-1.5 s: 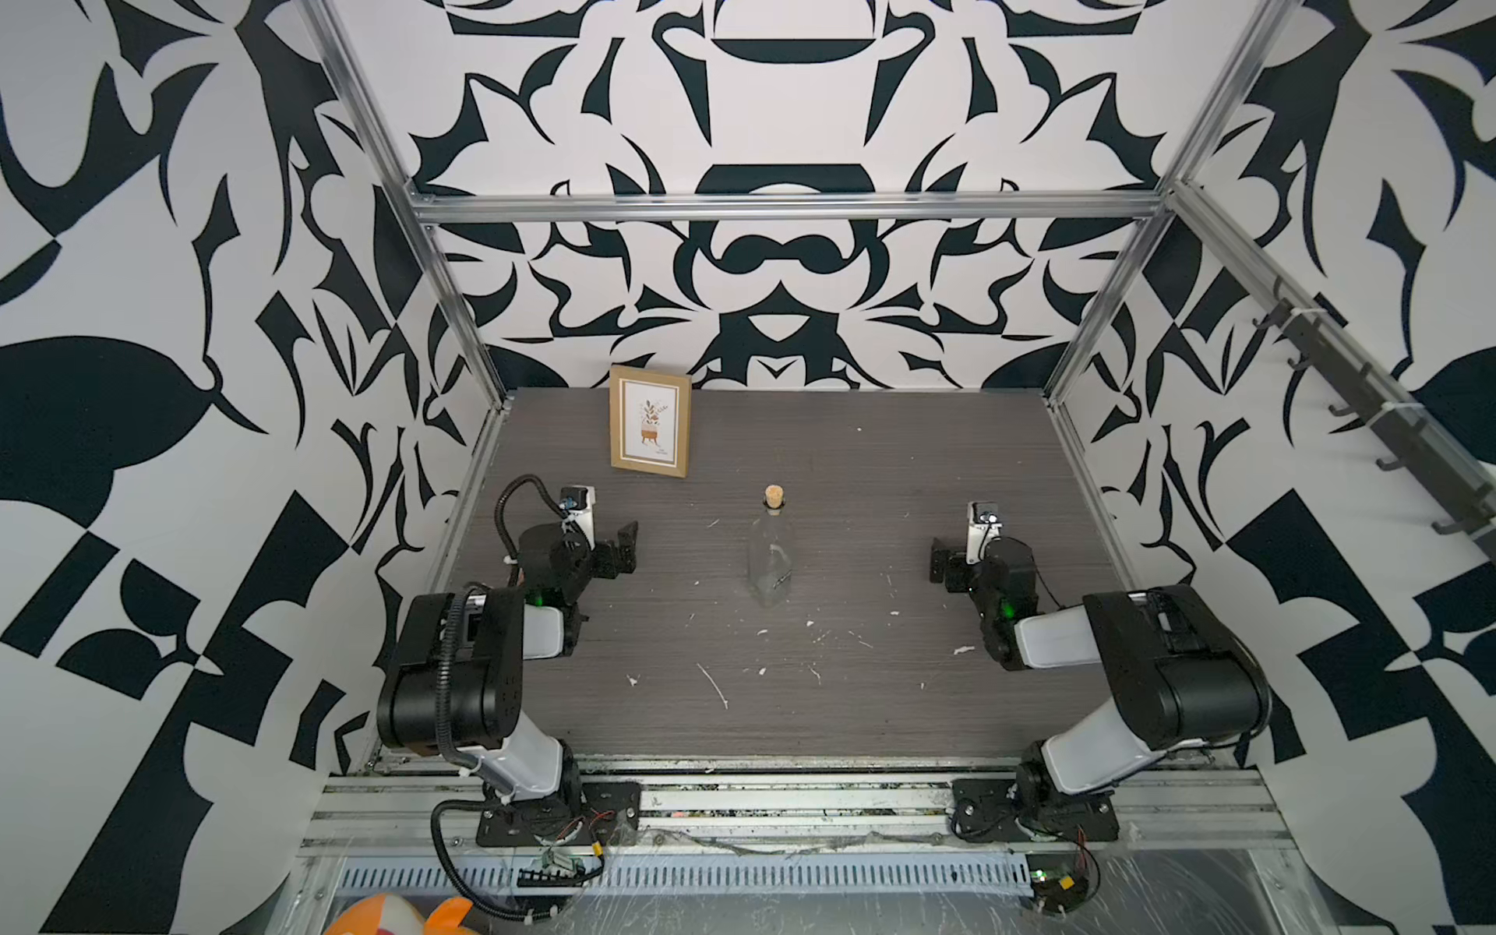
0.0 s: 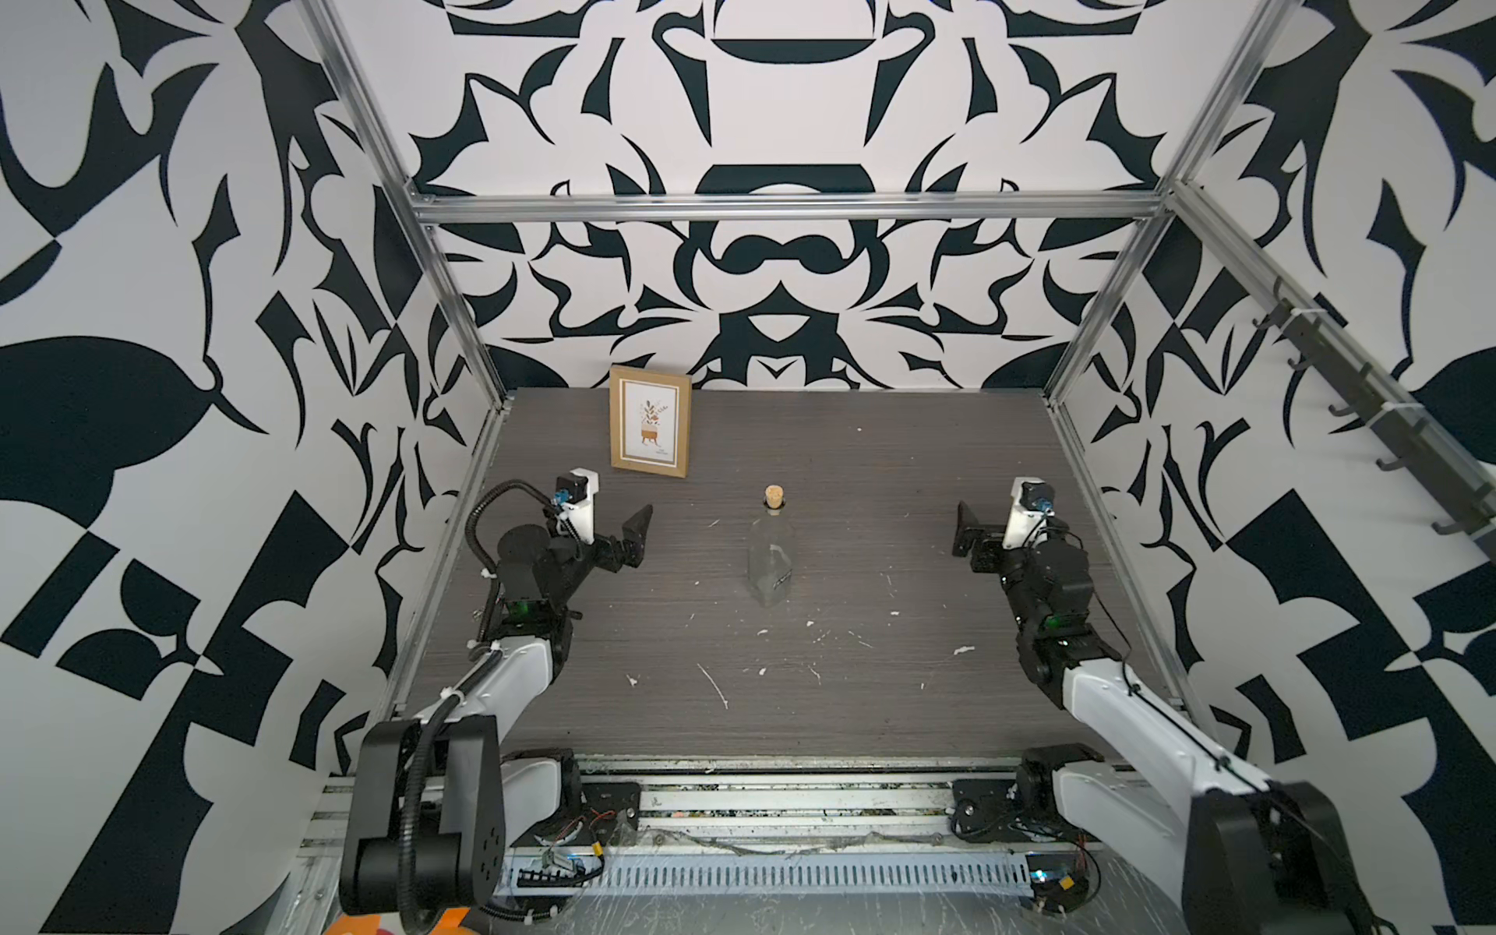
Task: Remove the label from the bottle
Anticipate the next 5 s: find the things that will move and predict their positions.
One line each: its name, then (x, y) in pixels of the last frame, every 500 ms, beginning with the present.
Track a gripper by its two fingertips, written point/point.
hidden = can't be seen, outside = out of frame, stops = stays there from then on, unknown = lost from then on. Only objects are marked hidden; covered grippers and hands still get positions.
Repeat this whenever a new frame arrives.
left gripper: (652, 505)/(640, 540) (708, 528)/(687, 522) (765, 552)/(734, 504) (788, 542)/(758, 499) (801, 522)/(776, 496) (808, 510)/(786, 492) (811, 502)/(791, 487) (805, 488)/(791, 480) (803, 476)/(791, 471) stops
right gripper: (956, 542)/(961, 503) (962, 557)/(956, 509) (969, 572)/(952, 515) (965, 574)/(943, 517) (962, 573)/(937, 518) (958, 574)/(932, 521) (954, 577)/(927, 525) (871, 599)/(876, 576) (812, 604)/(834, 597) (790, 589)/(811, 582) (776, 566)/(797, 561)

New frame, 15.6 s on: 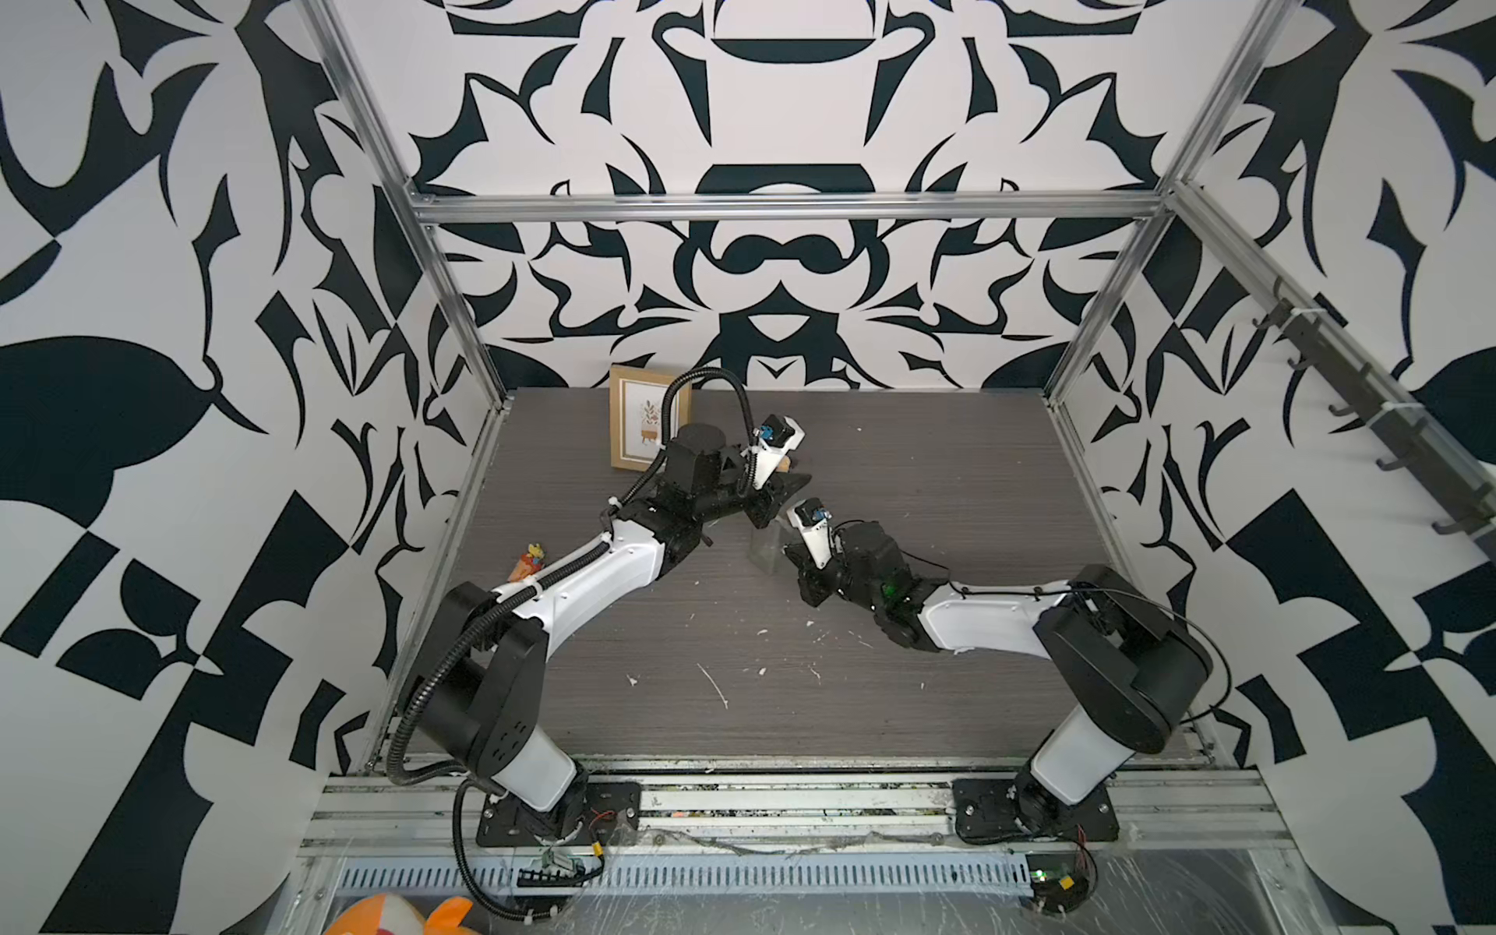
right gripper: (785, 547)/(790, 545) (788, 548)/(793, 546) (793, 549)/(798, 547) (798, 549)/(803, 547) (805, 549)/(809, 545) (807, 549)/(812, 545) (809, 549)/(813, 547) (813, 549)/(818, 545) (823, 547)/(829, 542) (832, 545)/(839, 540) (823, 557)/(834, 547)

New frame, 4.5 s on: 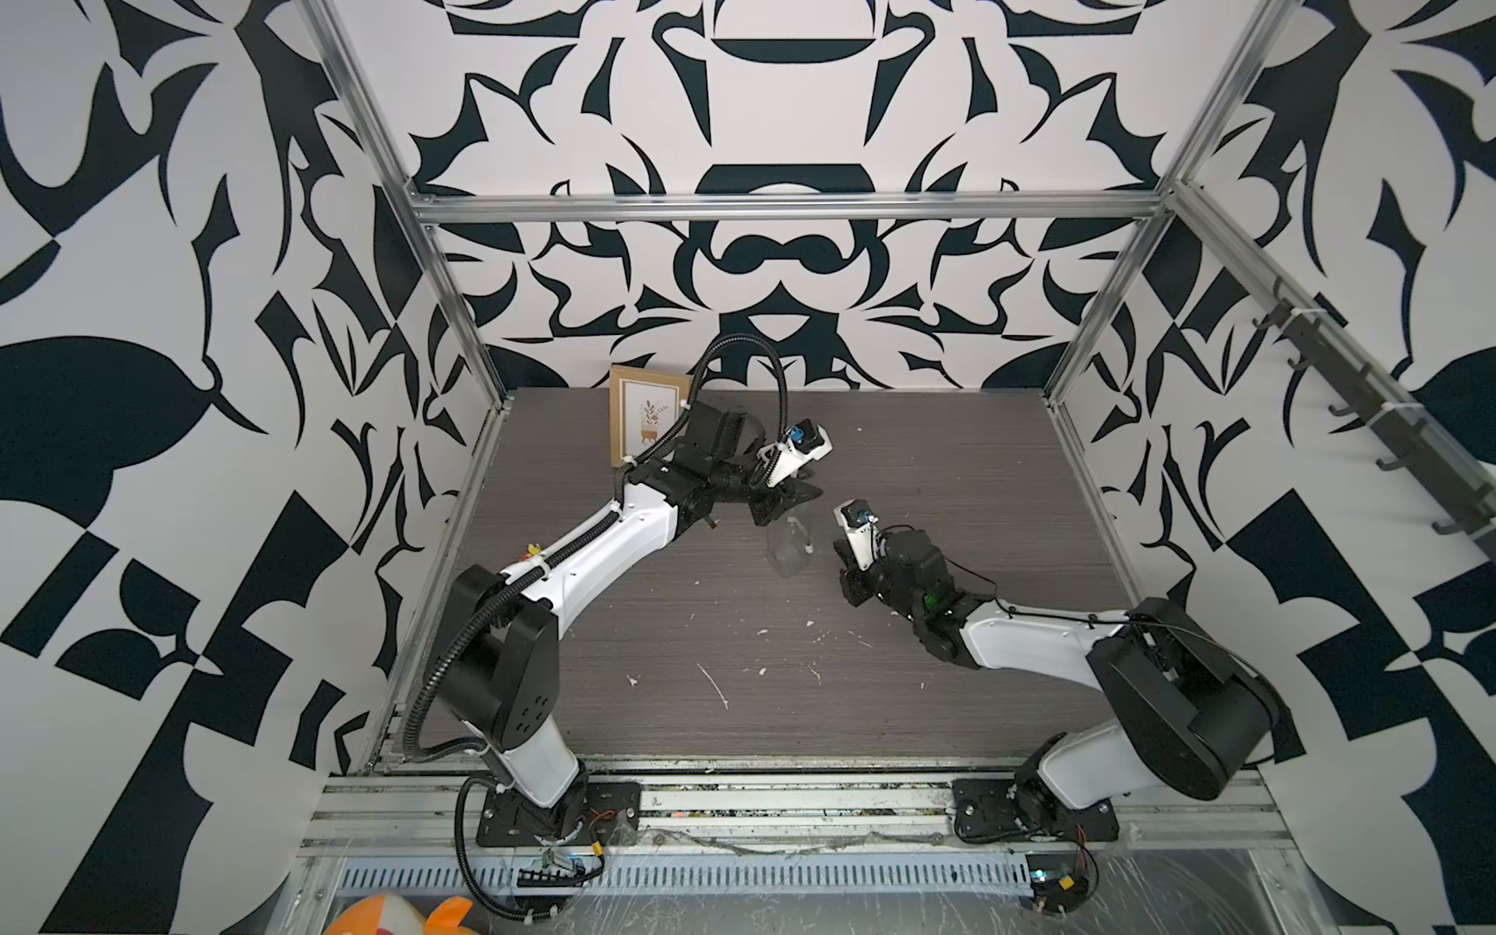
right gripper: (832, 545)/(839, 540) (823, 557)/(834, 547) (815, 570)/(829, 554) (809, 567)/(824, 552) (807, 557)/(820, 547) (808, 553)/(817, 545) (809, 549)/(816, 544) stops

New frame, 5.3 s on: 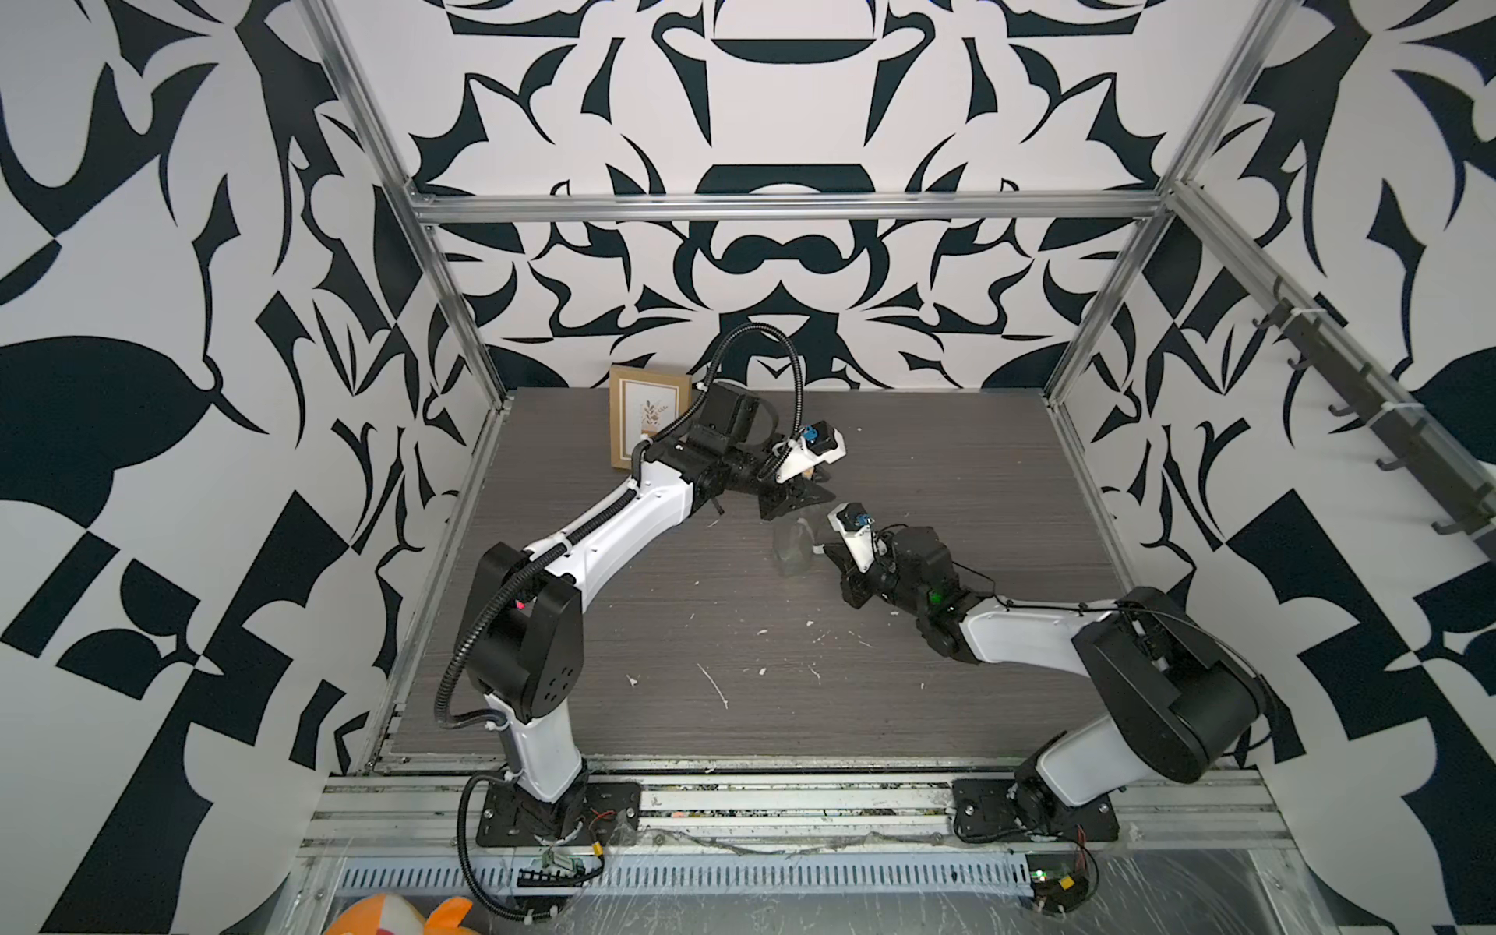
right gripper: (823, 547)/(827, 542) (834, 549)/(843, 544) (831, 570)/(849, 562) (822, 586)/(841, 575) (808, 581)/(826, 565) (798, 578)/(817, 559) (795, 575)/(810, 557) stops

